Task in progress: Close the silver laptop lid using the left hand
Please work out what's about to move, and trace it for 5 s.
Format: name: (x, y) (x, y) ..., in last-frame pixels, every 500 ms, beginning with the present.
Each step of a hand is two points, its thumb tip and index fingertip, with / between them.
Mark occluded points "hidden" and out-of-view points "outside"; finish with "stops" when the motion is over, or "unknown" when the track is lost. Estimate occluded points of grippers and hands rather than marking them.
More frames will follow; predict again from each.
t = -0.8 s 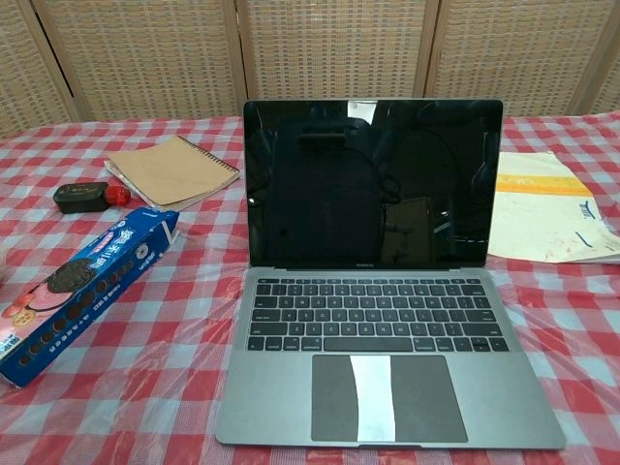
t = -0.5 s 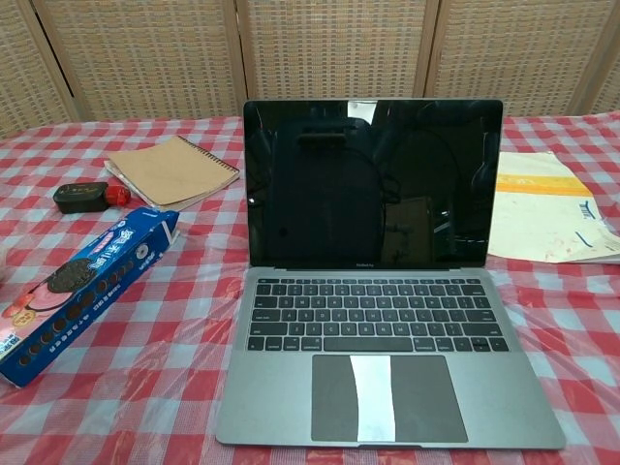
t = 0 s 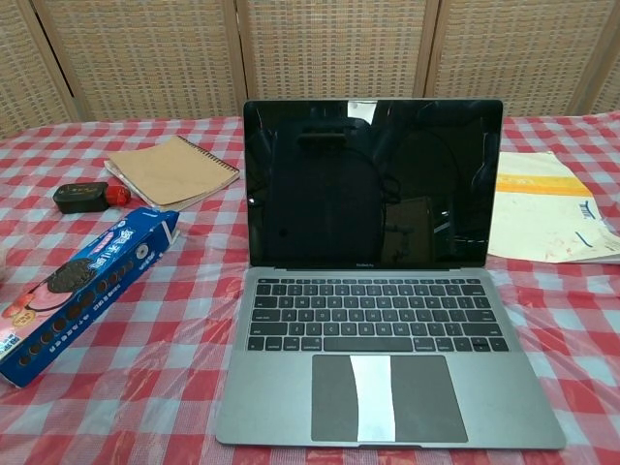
silver laptop: (378, 277) (378, 277) (378, 277) (378, 277) (378, 277) (378, 277) (378, 277) (378, 276) (380, 277) (382, 292) (384, 327)
five-fingered robot hand: outside outside outside (77, 14)/(167, 7) (200, 22)/(265, 34) (311, 33)/(353, 63) (352, 55)/(382, 98) (367, 57)/(386, 110) (380, 52)/(394, 115) (395, 69)/(405, 140) (393, 122)/(400, 200)

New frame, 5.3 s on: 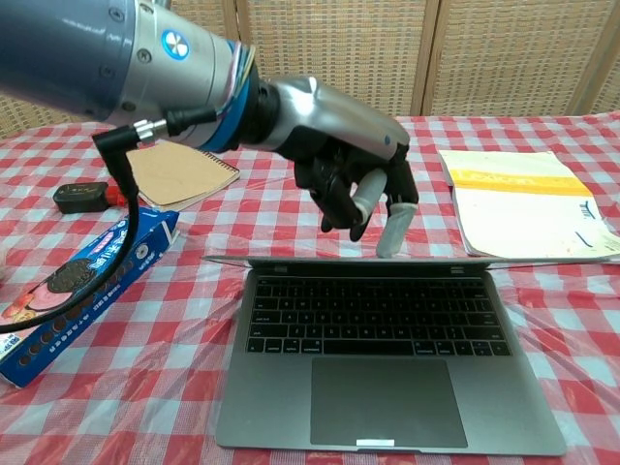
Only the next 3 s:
five-fingered robot hand: (379, 173)/(385, 254) (348, 230)/(356, 308) (329, 263)/(336, 336) (314, 284)/(319, 352) (310, 276)/(328, 334) (248, 237)/(287, 237) (72, 192)/(116, 82)

